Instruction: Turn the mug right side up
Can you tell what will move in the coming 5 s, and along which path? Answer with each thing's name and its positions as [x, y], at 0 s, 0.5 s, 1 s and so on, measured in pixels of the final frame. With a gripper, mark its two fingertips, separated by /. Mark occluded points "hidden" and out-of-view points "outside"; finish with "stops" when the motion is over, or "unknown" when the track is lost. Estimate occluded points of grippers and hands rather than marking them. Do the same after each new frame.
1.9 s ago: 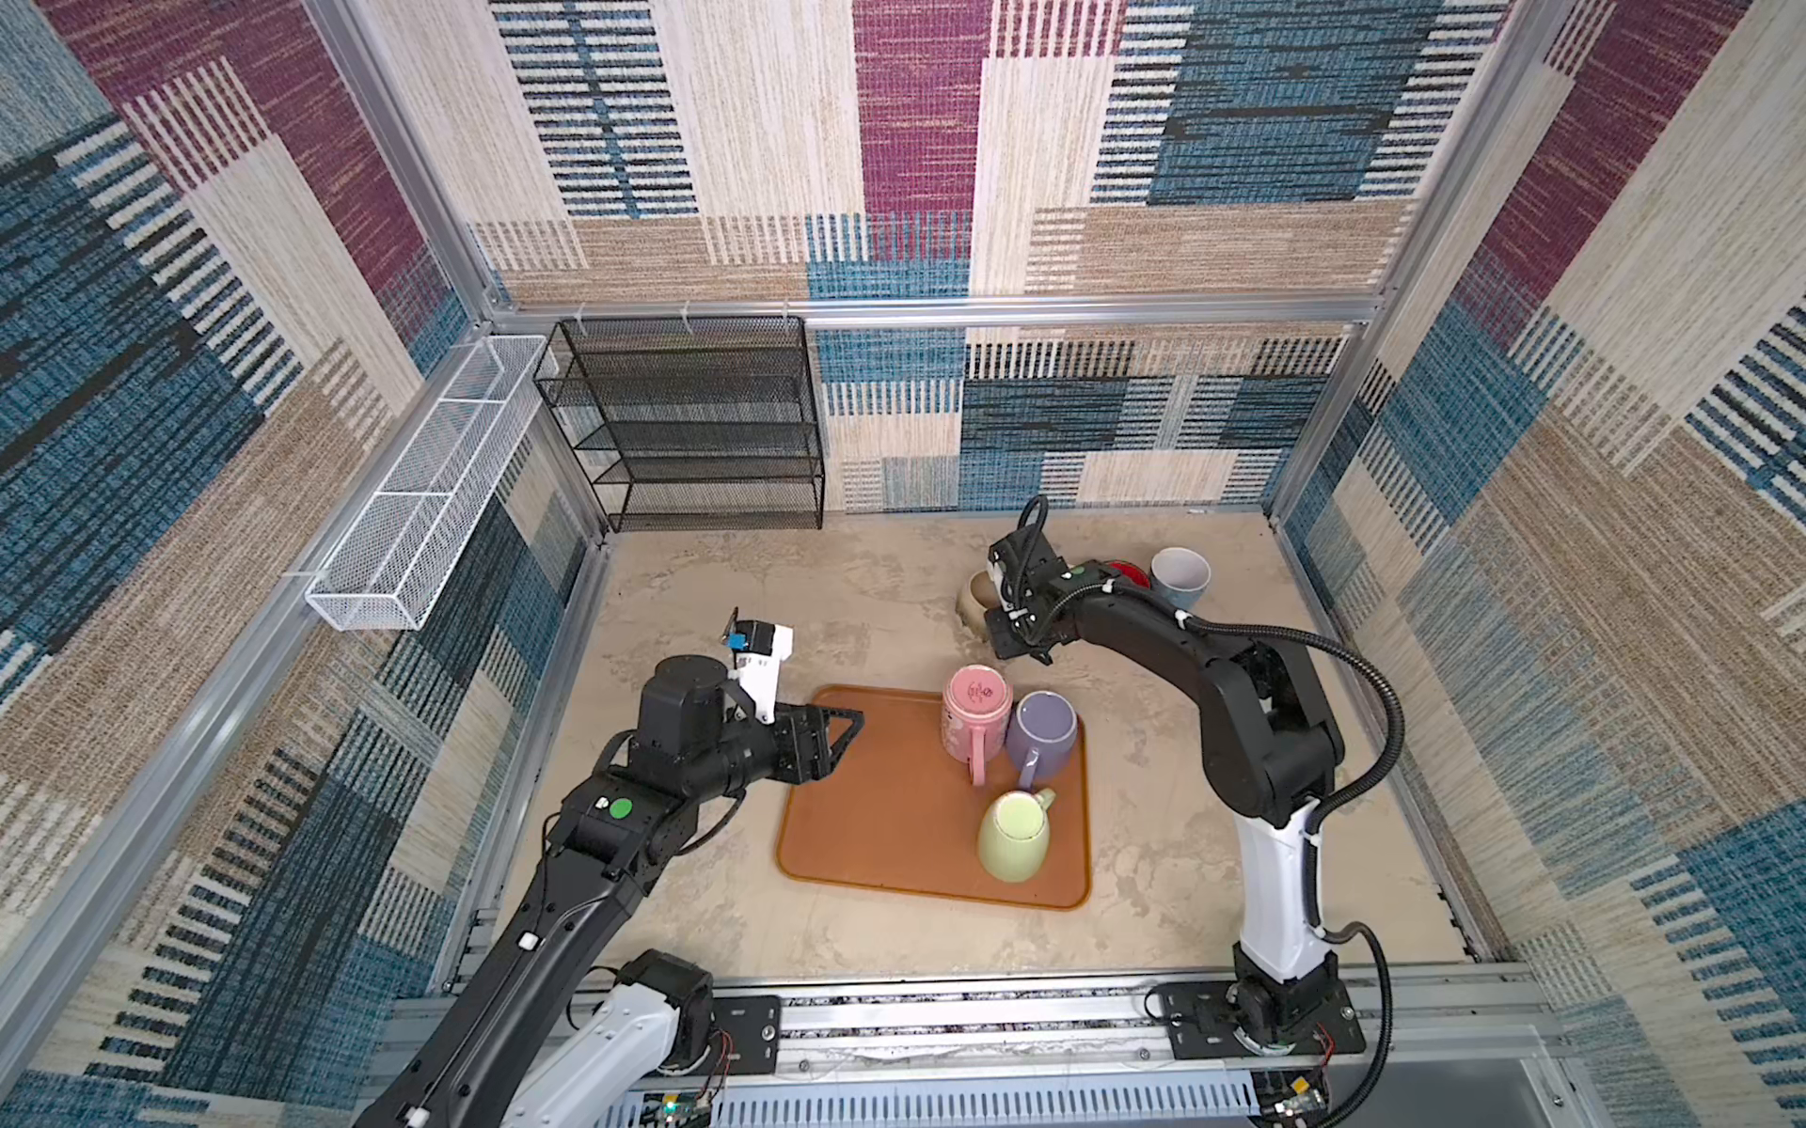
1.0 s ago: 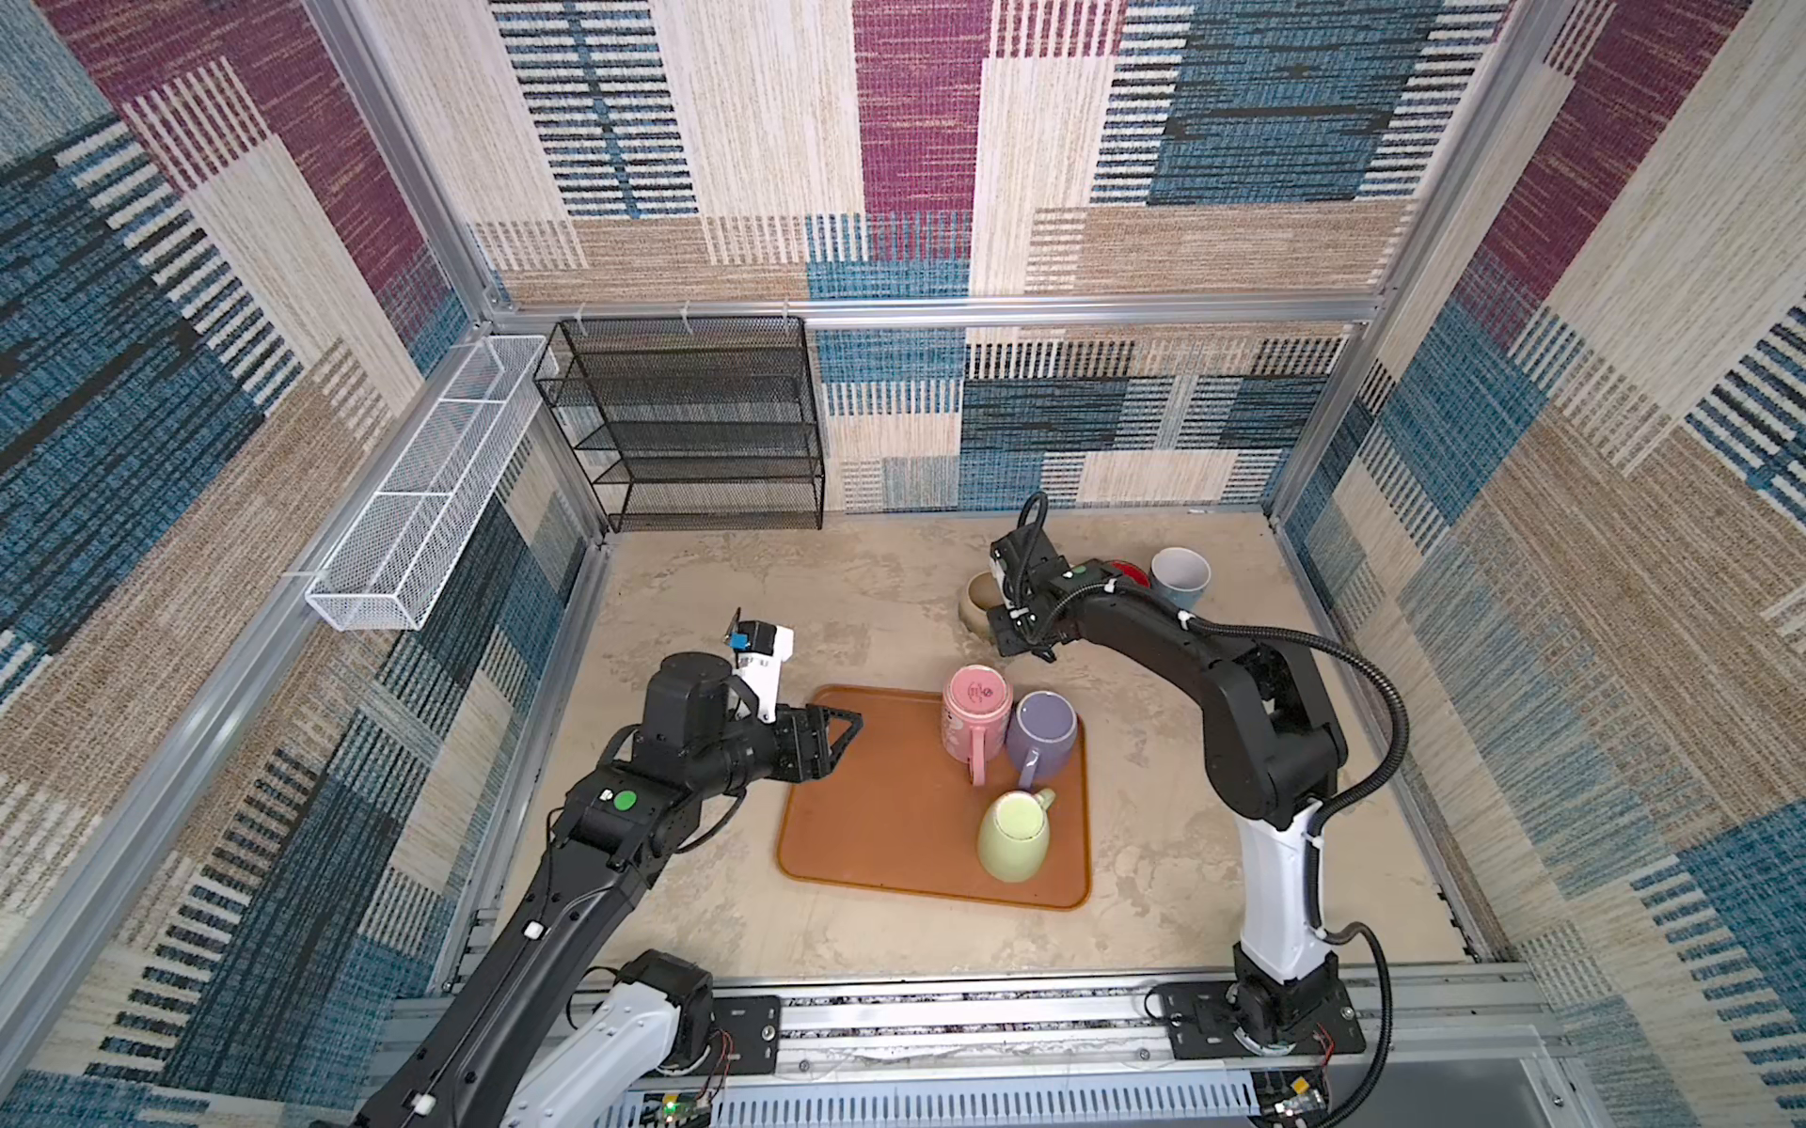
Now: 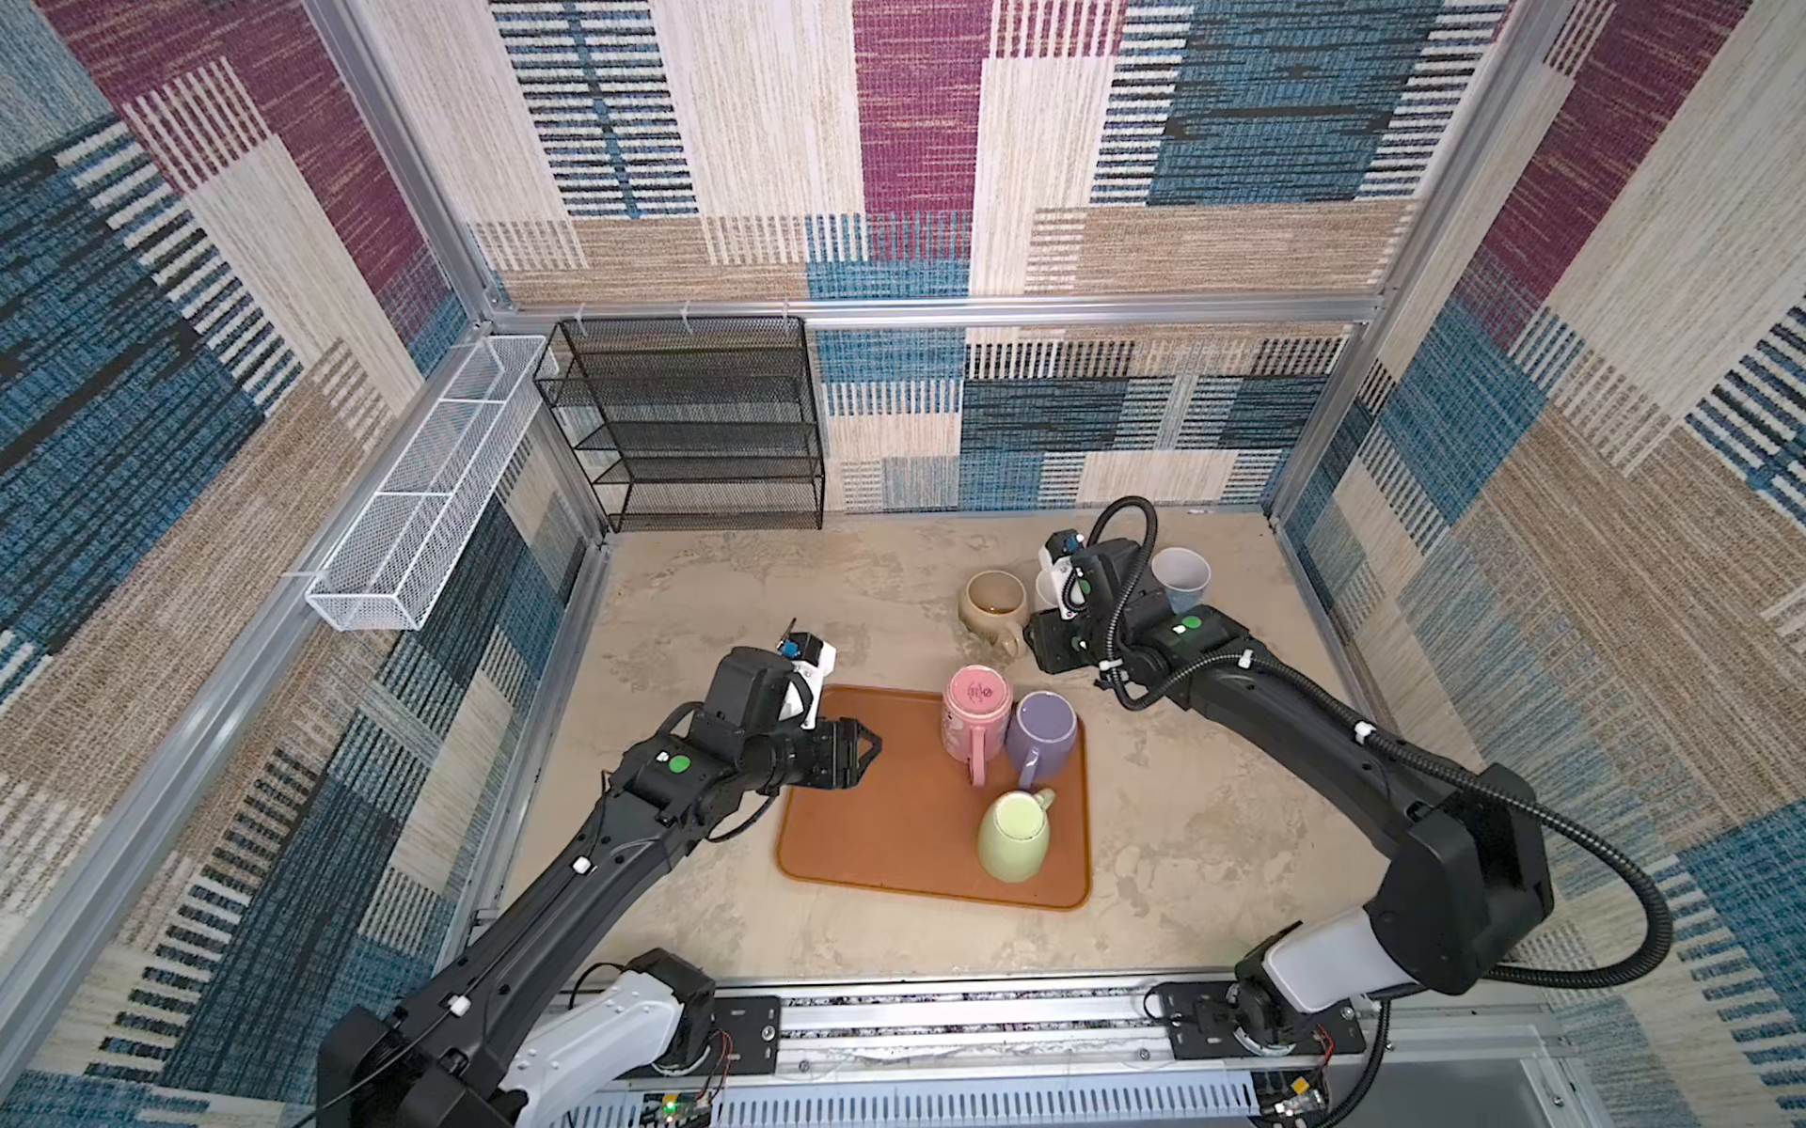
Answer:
pink patterned mug: [976, 716] [976, 716] [960, 719] [942, 722] [935, 724] [934, 725] [934, 725] [932, 725] [931, 725] [931, 718] [928, 697]
robot's left gripper: [839, 742]/[881, 745] [842, 753]/[883, 757] [835, 760]/[876, 764] [845, 771]/[882, 774] [861, 771]/[898, 777] [836, 768]/[877, 775] [819, 780]/[861, 785] stops
robot's right gripper: [1025, 635]/[1058, 628] [1024, 683]/[1053, 674] [995, 688]/[1022, 678] [983, 690]/[1008, 680] [977, 714]/[1001, 703] [950, 742]/[978, 730] [931, 760]/[960, 747] [938, 755]/[961, 744] [944, 751]/[953, 747] [946, 749]/[958, 743] [938, 736]/[949, 730]

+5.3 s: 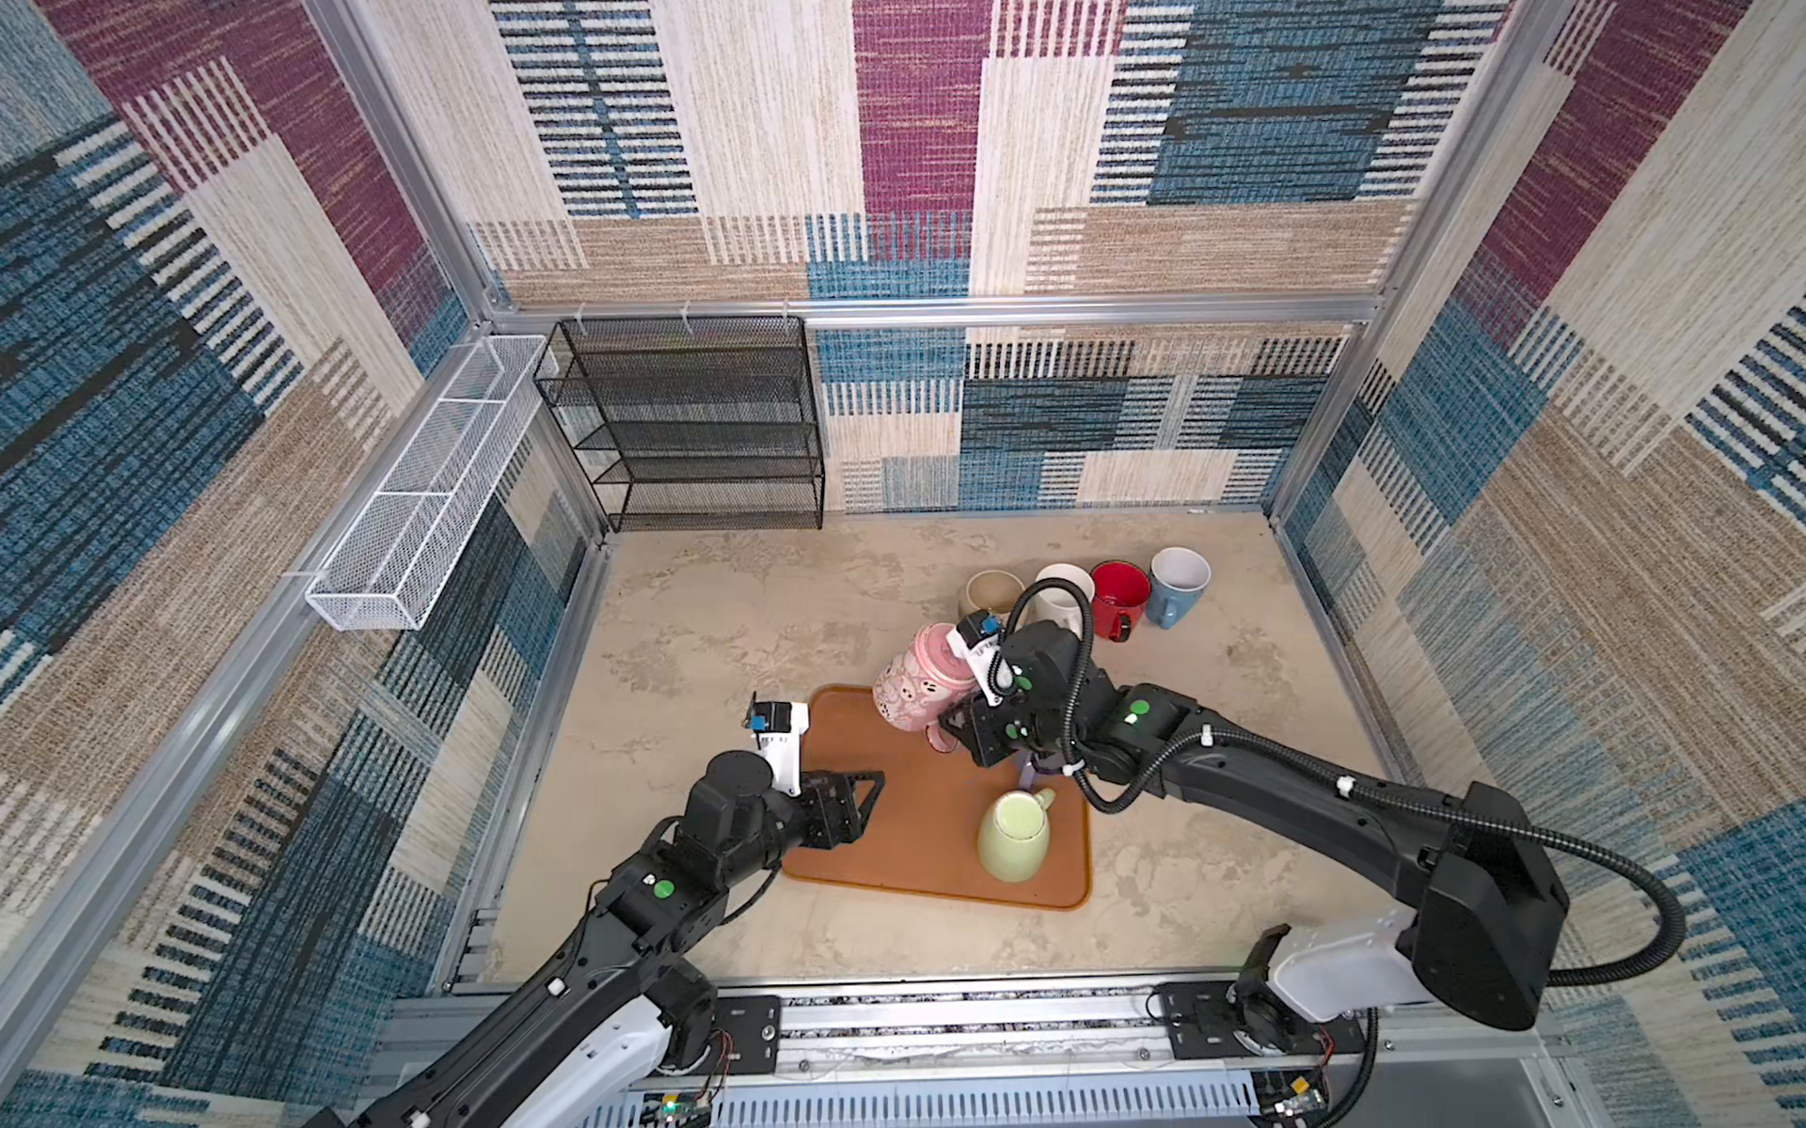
pink patterned mug: [926, 682] [931, 664] [937, 646] [936, 644] [934, 643] [930, 645] [924, 653] [921, 659] [920, 666] [914, 645] [900, 628]
robot's left gripper: [836, 776]/[883, 778] [879, 749]/[905, 755] [900, 718]/[919, 725] [911, 697]/[925, 705] [928, 697]/[934, 700] [927, 701]/[931, 704] [913, 711]/[918, 714] [896, 712]/[903, 712] [891, 692]/[902, 691] [892, 661]/[904, 659] [883, 643]/[896, 643]
robot's right gripper: [941, 719]/[951, 714] [940, 701]/[947, 697] [947, 695]/[950, 691] [945, 696]/[946, 692] [943, 695]/[944, 690] [940, 694]/[941, 690] [944, 713]/[948, 695] [970, 704]/[985, 677] [982, 713]/[1005, 681] [989, 724]/[1014, 690] [994, 728]/[1019, 692]

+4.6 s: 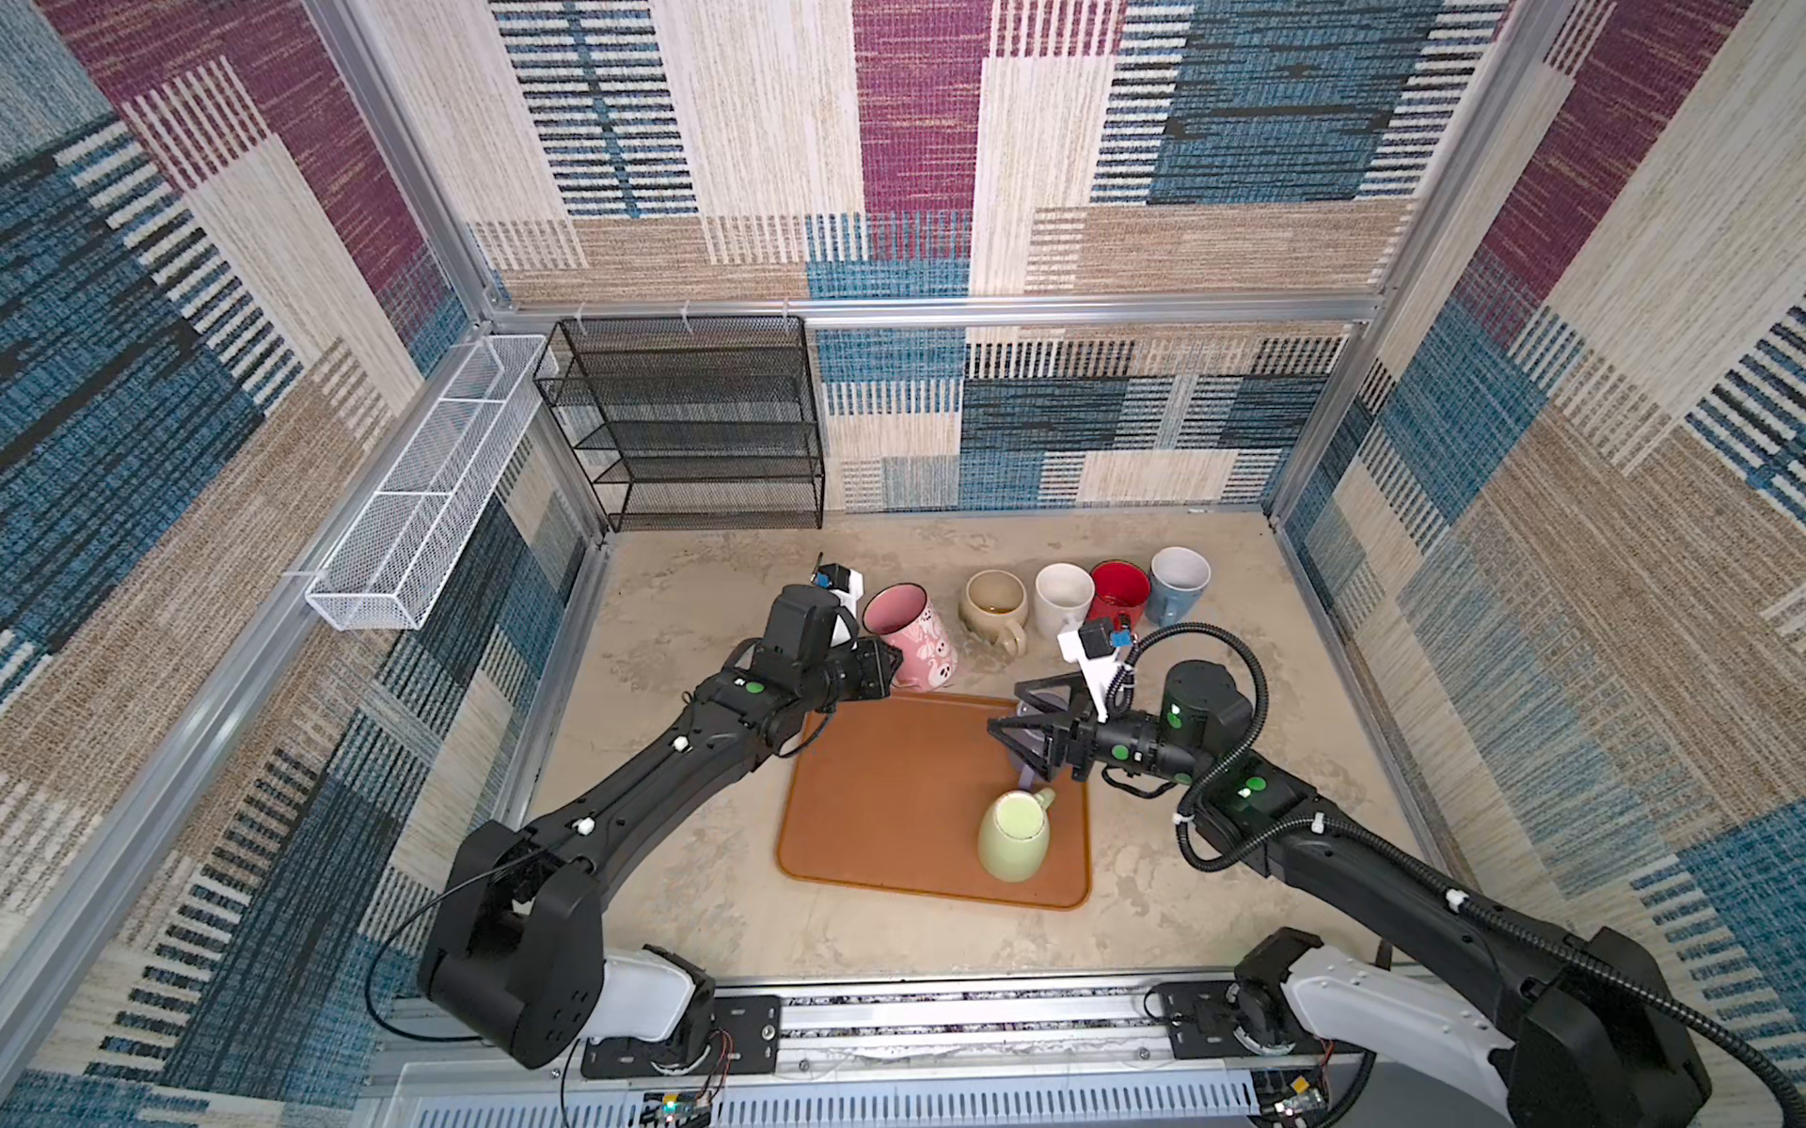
pink patterned mug: [911, 637] [897, 626] [908, 609] [917, 600] stops
purple mug: [1041, 736] [1041, 736] [1041, 736] [1041, 736] [1041, 736] [1041, 736] [1041, 736] [1041, 736] [1016, 732] [984, 726] [952, 720]
robot's left gripper: [889, 657]/[901, 656] [884, 645]/[896, 646] [897, 623]/[909, 625] [904, 620]/[916, 622] [907, 613]/[919, 616] [902, 610]/[927, 616] [872, 598]/[920, 607] [841, 635]/[904, 634] [794, 695]/[858, 697] [775, 725]/[840, 726] [767, 737]/[832, 740]
robot's right gripper: [990, 725]/[1015, 691] [994, 728]/[1020, 692] [995, 730]/[1021, 694] [994, 729]/[1022, 693] [992, 726]/[1020, 690] [991, 710]/[1022, 676] [1000, 693]/[1047, 680] [1040, 724]/[1095, 721] [1030, 739]/[1085, 741] [993, 729]/[1044, 729] [931, 729]/[983, 716]

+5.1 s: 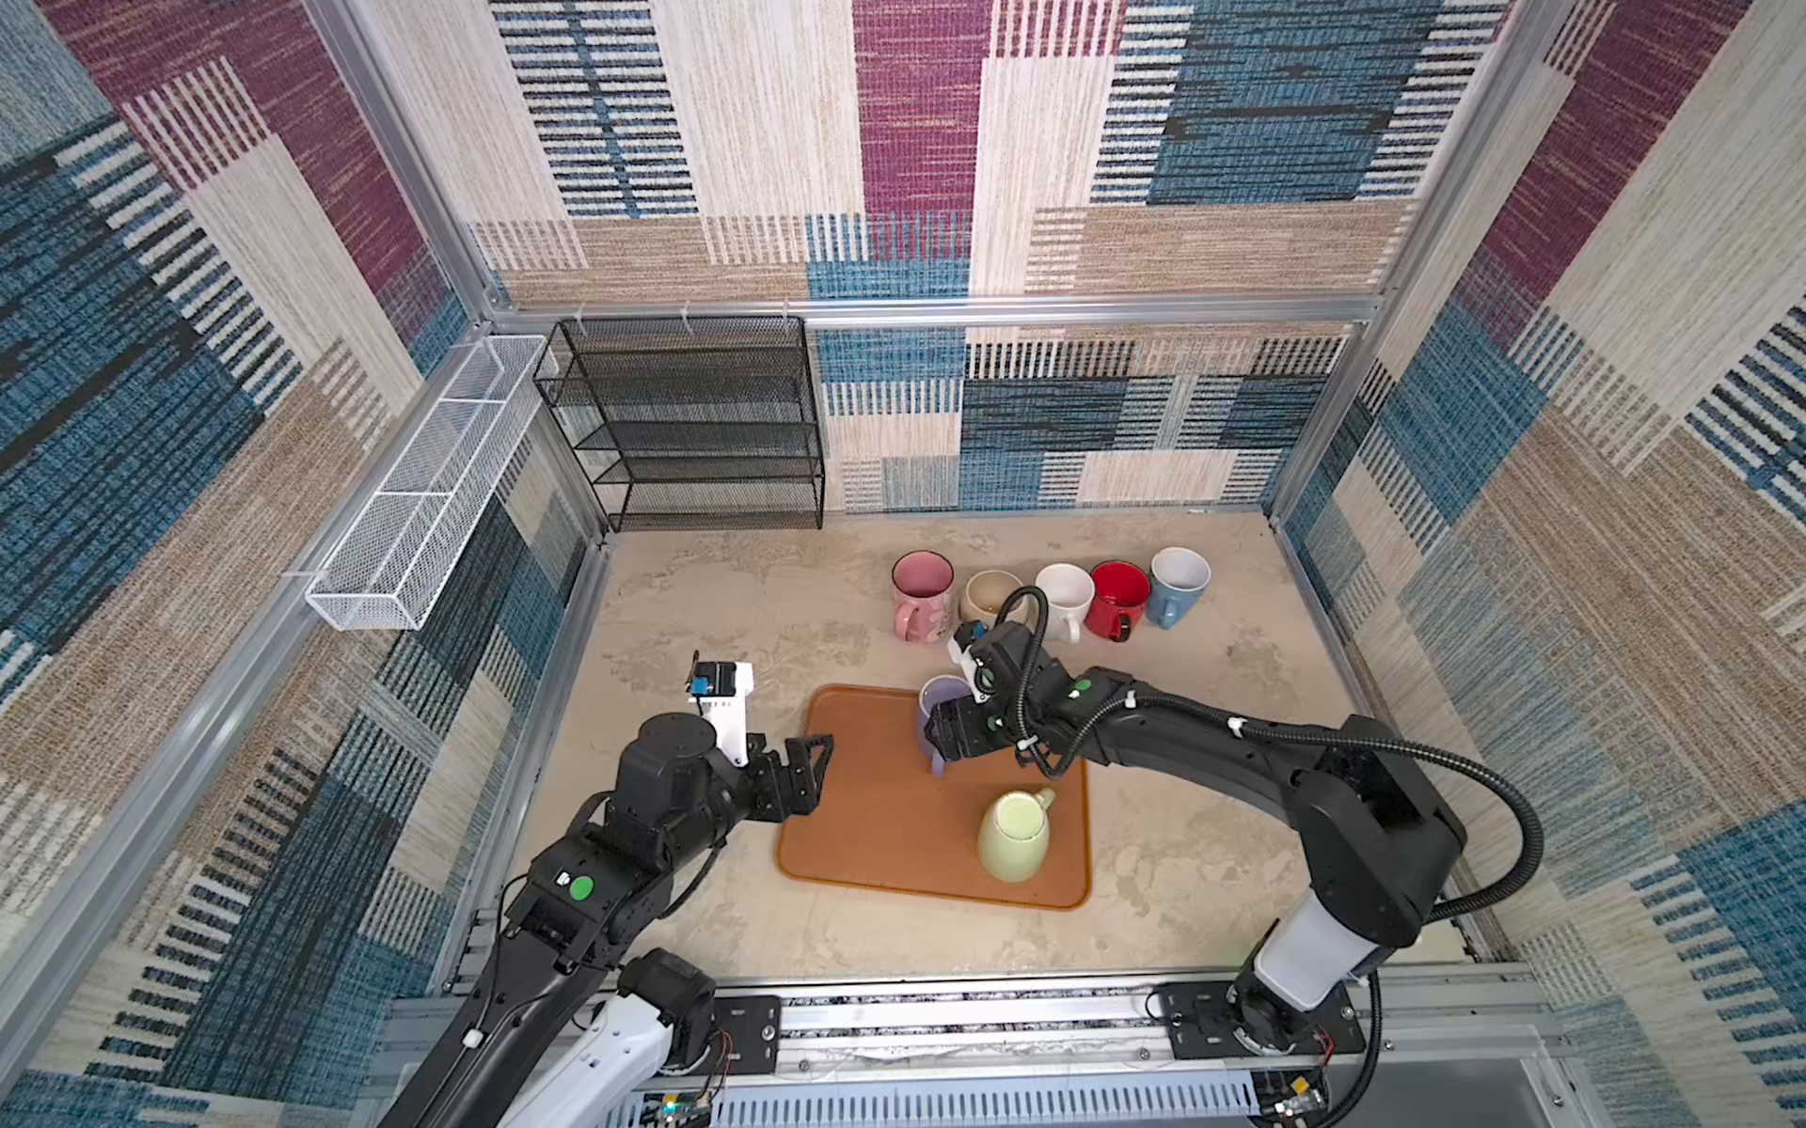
robot's right gripper: [927, 734]/[980, 719] [940, 748]/[988, 731] [965, 745]/[990, 735] [959, 741]/[979, 732] [951, 739]/[972, 729] stops

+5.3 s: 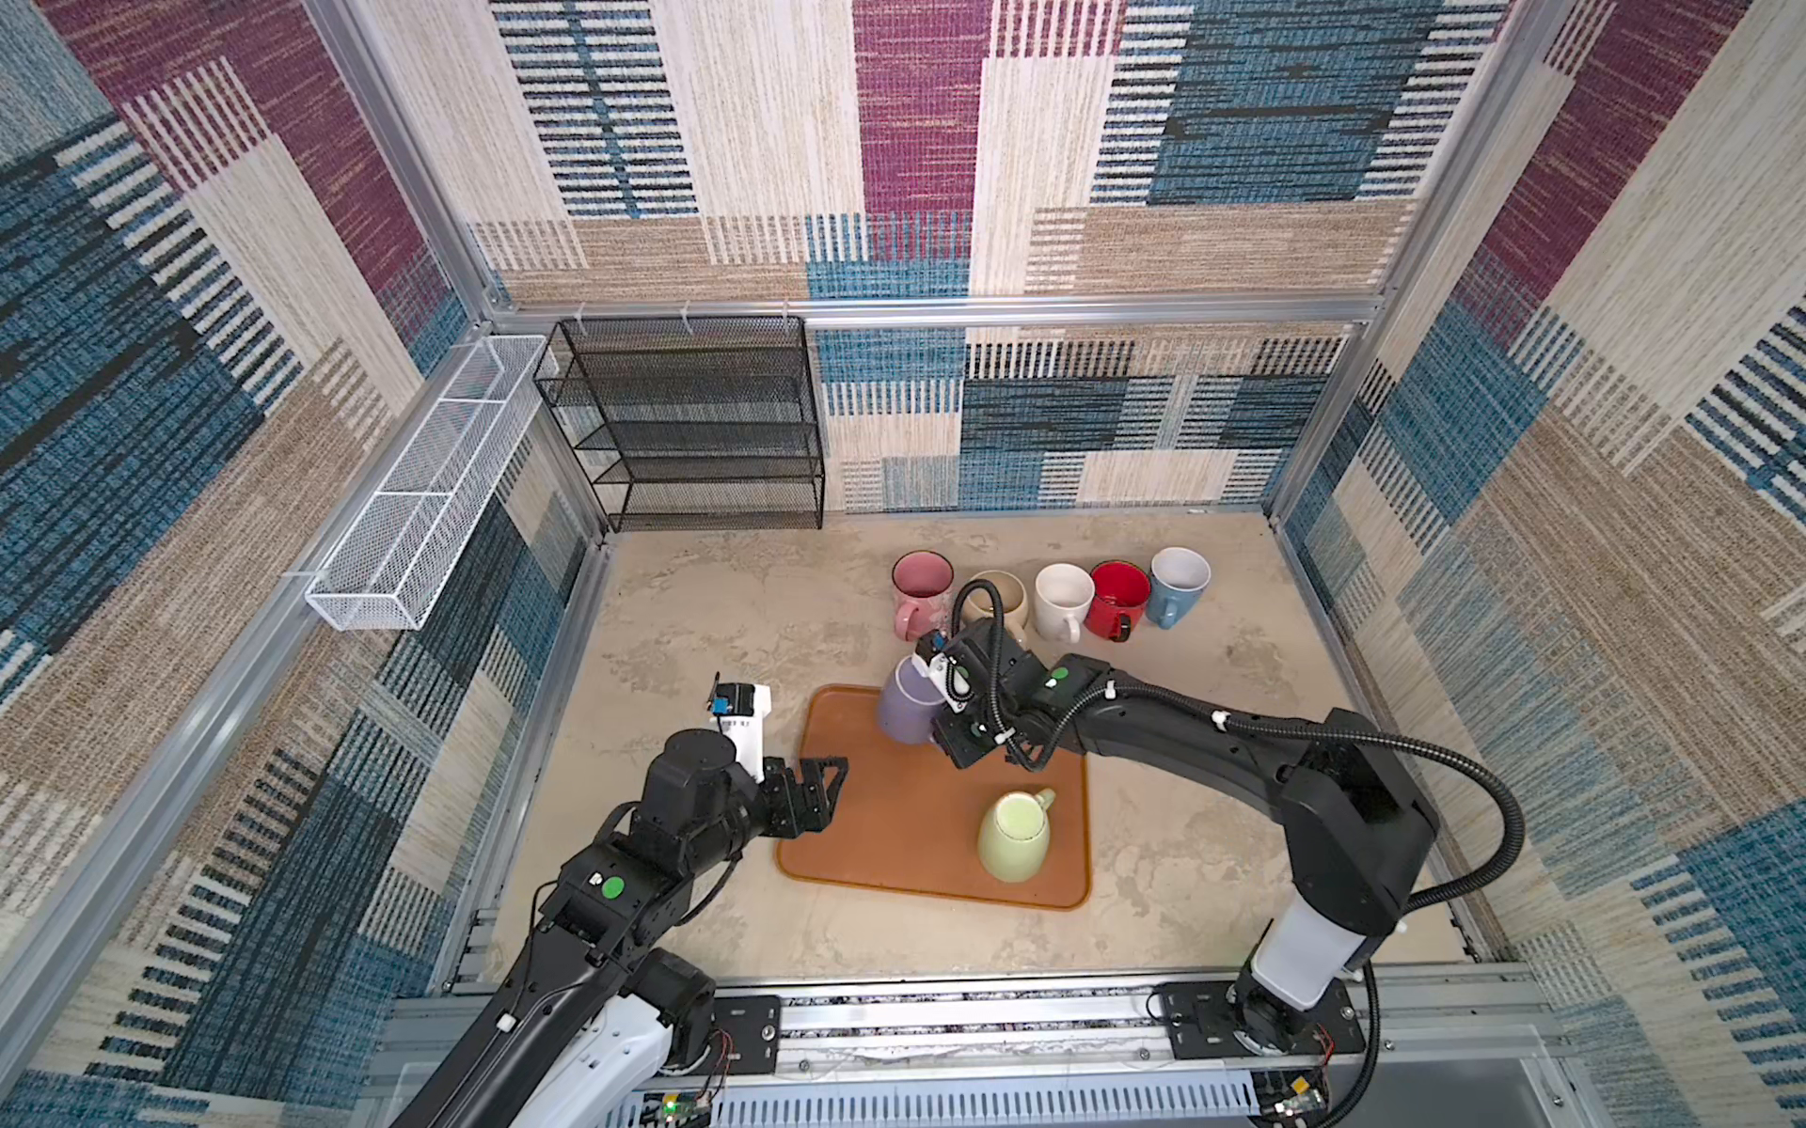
purple mug: [911, 699] [909, 684] [918, 665] [910, 663] [905, 666] [902, 666] [899, 666] stops
robot's left gripper: [783, 763]/[845, 764] [816, 766]/[865, 768] [855, 759]/[879, 763] [871, 737]/[889, 744] [886, 723]/[895, 728] stops
robot's right gripper: [936, 737]/[945, 732] [924, 726]/[931, 720] [931, 713]/[936, 708] [921, 714]/[923, 709] [917, 718]/[919, 713] stops

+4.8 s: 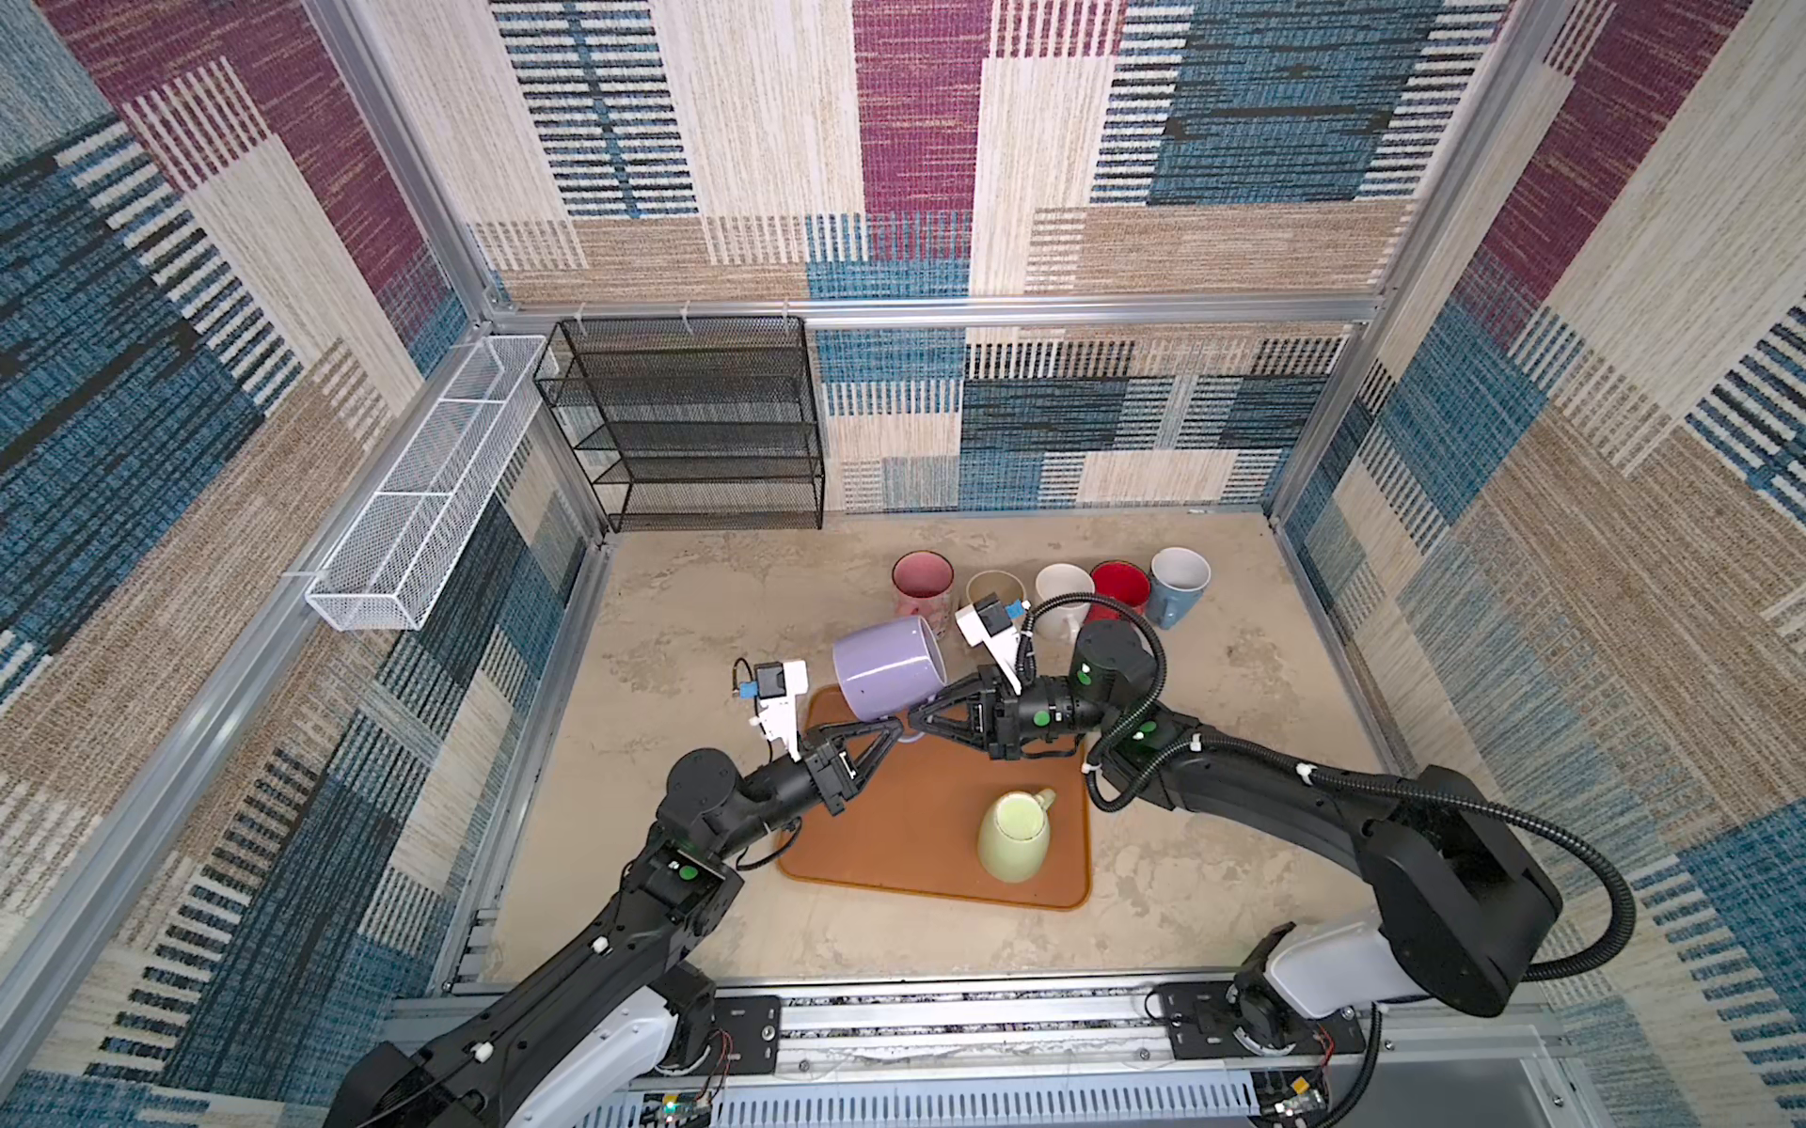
purple mug: [889, 671] [889, 671] [889, 669] [889, 668] [886, 670] [880, 673] [872, 680] [861, 685] [849, 660] [834, 633] [827, 615]
robot's left gripper: [896, 722]/[900, 725] [895, 721]/[903, 726] [897, 716]/[905, 722] [899, 715]/[904, 720] [903, 716]/[905, 719] [898, 721]/[902, 725] [881, 730]/[886, 732] [859, 736]/[867, 737] [839, 708]/[850, 708] [814, 678]/[825, 678] [808, 651]/[818, 651]
robot's right gripper: [909, 719]/[909, 715] [909, 720]/[909, 715] [909, 719]/[908, 714] [911, 721]/[909, 715] [908, 722]/[906, 717] [905, 726]/[903, 720] [918, 736]/[917, 714] [933, 740]/[940, 706] [942, 725]/[968, 696] [969, 737]/[1005, 711] [978, 725]/[1017, 699]

